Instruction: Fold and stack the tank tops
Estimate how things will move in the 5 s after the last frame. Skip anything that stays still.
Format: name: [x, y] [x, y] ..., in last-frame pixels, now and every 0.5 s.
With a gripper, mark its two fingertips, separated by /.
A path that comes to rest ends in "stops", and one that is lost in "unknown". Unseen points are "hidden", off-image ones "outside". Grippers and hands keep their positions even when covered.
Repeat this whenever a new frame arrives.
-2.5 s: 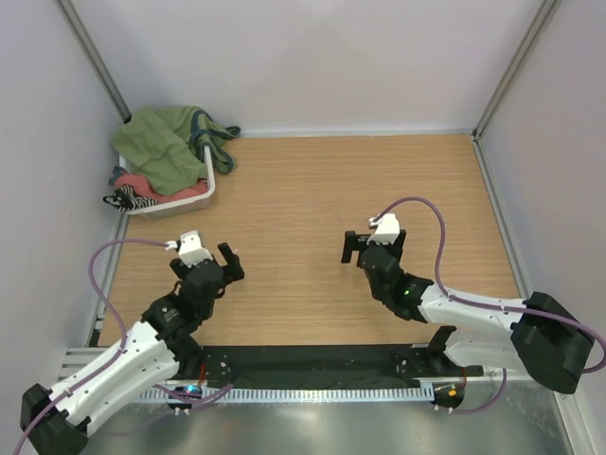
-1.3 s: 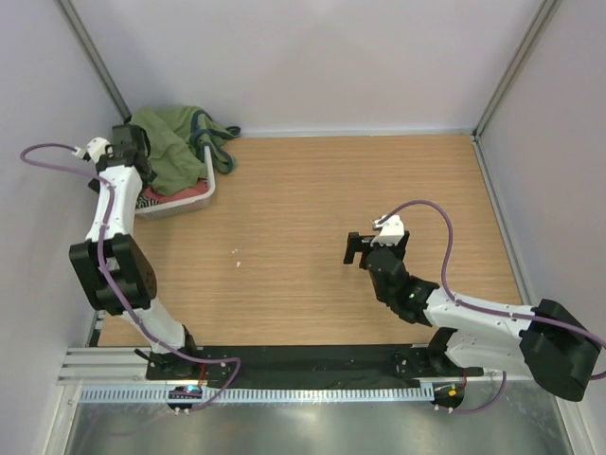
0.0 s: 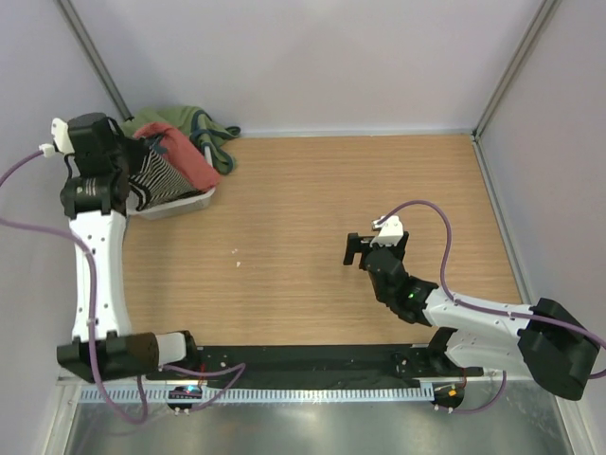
black and white striped tank top: [154, 178] [128, 204] [195, 238] [288, 205] [320, 210] [319, 220] [311, 215] [311, 215] [309, 215] [336, 241] [350, 251]
red tank top: [182, 156] [184, 170] hidden [185, 174] stops
robot's left gripper: [141, 140]/[141, 140] [43, 119]/[43, 119] [200, 120]/[200, 120] [320, 159]/[320, 159] [371, 189]/[385, 182] [287, 196]/[316, 179] [233, 236]/[258, 217] [224, 253]/[249, 236] [216, 257]/[242, 242] [227, 258]/[253, 243] [246, 255]/[263, 245]
robot's right gripper: [349, 240]/[382, 238] [349, 240]/[382, 239] [341, 244]/[370, 240] [337, 246]/[364, 240] [356, 241]/[385, 239] [342, 250]/[362, 245] [297, 247]/[308, 242] [292, 242]/[303, 237] [302, 238]/[302, 238] [364, 234]/[364, 234] [386, 250]/[386, 250]

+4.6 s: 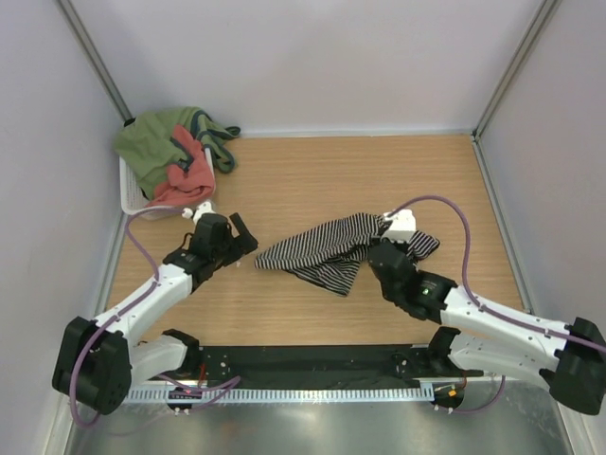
black and white striped tank top: [343, 248] [352, 251] [352, 251] [352, 251] [352, 251] [346, 247] [330, 227] [306, 207] [299, 243] [319, 267] [329, 252]
robot's left gripper: [230, 255]/[255, 240] [247, 262]/[263, 253] [258, 277]/[268, 270] [269, 283]/[277, 278] [274, 283]/[281, 279] [279, 277]/[280, 277] [237, 183]/[237, 183] [211, 151]/[211, 150] [180, 176]/[181, 176] [238, 197]/[240, 195] [233, 187]/[248, 172]
robot's right gripper: [380, 237]/[380, 237] [386, 250]/[386, 250] [383, 249]/[383, 249] [383, 249]/[383, 249] [384, 248]/[384, 248] [384, 248]/[384, 248] [386, 207]/[386, 207] [396, 166]/[396, 166] [399, 194]/[399, 194] [374, 185]/[383, 186] [383, 185]/[402, 189]

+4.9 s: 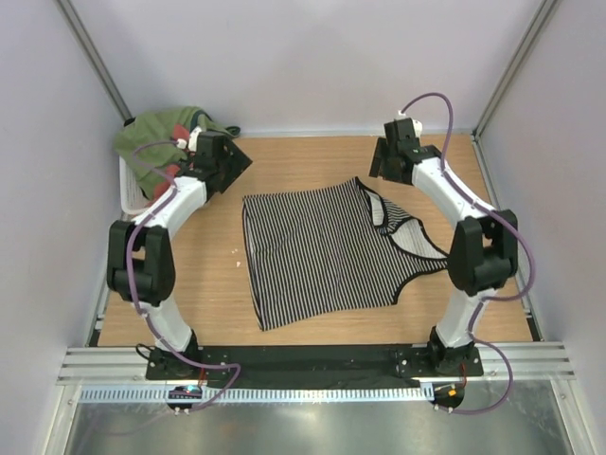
black and white striped tank top: [329, 252] [329, 252] [330, 251] [332, 251] [333, 250] [333, 249] [333, 249] [333, 249] [333, 249] [335, 239] [335, 235]
robot's left gripper: [233, 179]/[250, 161] [252, 227]/[269, 217] [248, 283]/[264, 277] [253, 304]/[269, 300] [249, 310]/[265, 306] [247, 312]/[263, 308] [246, 291]/[262, 286] [242, 250]/[256, 242] [251, 231]/[259, 227] [256, 206]/[259, 205] [241, 204]/[254, 197]
robot's right gripper: [376, 174]/[399, 179] [384, 222]/[405, 227] [381, 227]/[394, 232] [401, 205]/[401, 205] [409, 182]/[409, 182] [416, 180]/[435, 193] [400, 212]/[416, 222] [409, 230]/[424, 241] [409, 242]/[422, 252] [416, 241]/[427, 251] [412, 236]/[421, 243]

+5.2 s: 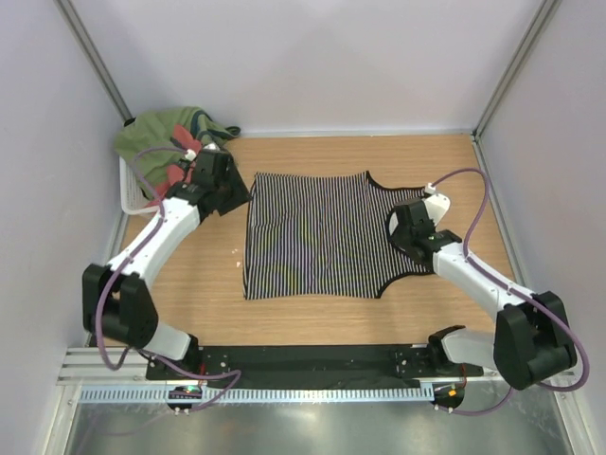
black and white striped tank top: [335, 235] [335, 235] [335, 235] [335, 235] [335, 235] [335, 232] [335, 229] [337, 224] [338, 222] stops
robot's left gripper: [238, 205]/[252, 198] [238, 274]/[252, 270] [240, 290]/[254, 285] [242, 296]/[254, 291] [249, 295]/[252, 293] [253, 286]/[253, 286] [255, 264]/[255, 264] [253, 250]/[253, 249] [252, 243]/[252, 243] [252, 236]/[252, 236] [253, 230]/[253, 230]
robot's right gripper: [400, 234]/[410, 239] [377, 274]/[392, 279] [376, 293]/[386, 296] [377, 294]/[377, 294] [377, 294]/[377, 294] [377, 282]/[377, 282] [375, 264]/[375, 264] [381, 248]/[381, 248] [377, 236]/[377, 236] [376, 230]/[376, 230] [377, 228]/[377, 228]

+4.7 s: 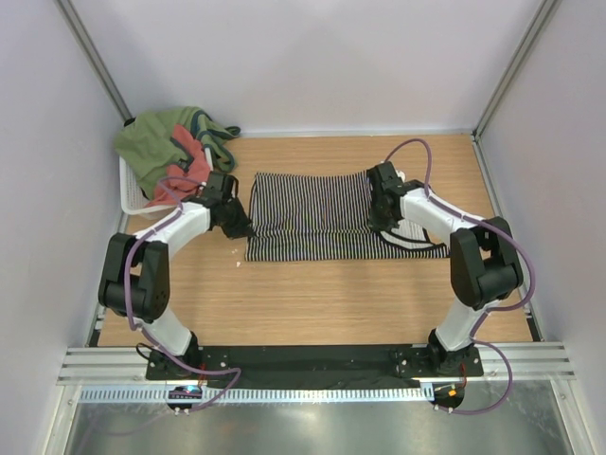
robot's left gripper: [253, 233]/[253, 233] [251, 227]/[252, 227] [253, 226]/[253, 226] [252, 224]/[252, 224] [254, 220]/[254, 220] [247, 223]/[258, 215] [243, 208]/[253, 201] [263, 219]/[265, 218] [260, 218]/[261, 218] [247, 213]/[257, 207] [249, 167]/[259, 162]
robot's right gripper: [377, 229]/[377, 229] [376, 225]/[376, 225] [374, 222]/[374, 222] [374, 217]/[374, 217] [374, 219]/[374, 219] [368, 214]/[381, 217] [367, 204]/[373, 205] [365, 218]/[365, 218] [366, 218]/[366, 218] [374, 212]/[374, 213] [371, 170]/[374, 171]

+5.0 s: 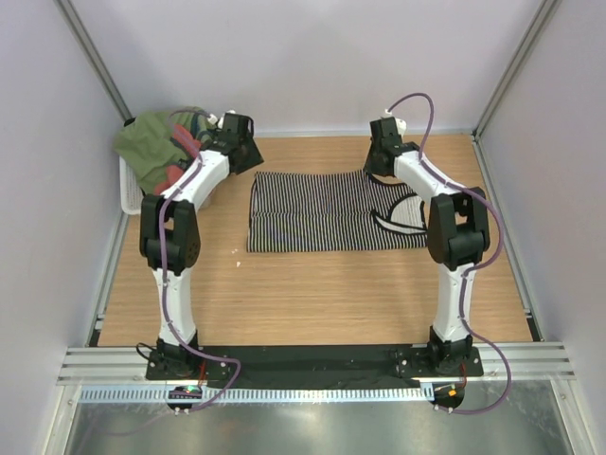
black and white striped tank top: [338, 214] [338, 214] [338, 214] [338, 214] [338, 216] [339, 217] [339, 218] [340, 221] [340, 224] [340, 226] [340, 229]
robot's left gripper: [249, 167]/[259, 162] [247, 179]/[258, 175] [247, 181]/[260, 175] [251, 177]/[263, 171] [258, 172]/[258, 172] [255, 173]/[255, 173] [254, 190]/[255, 190] [253, 196]/[253, 196] [248, 207]/[249, 207] [246, 219]/[246, 219] [243, 237]/[245, 236]
robot's right gripper: [371, 170]/[374, 171] [365, 165]/[375, 167] [365, 171]/[367, 171] [365, 171]/[366, 171] [365, 170]/[365, 170] [370, 175]/[370, 175] [371, 192]/[371, 192] [374, 206]/[375, 206] [375, 213]/[375, 213] [375, 218]/[376, 218] [374, 232]/[378, 233]

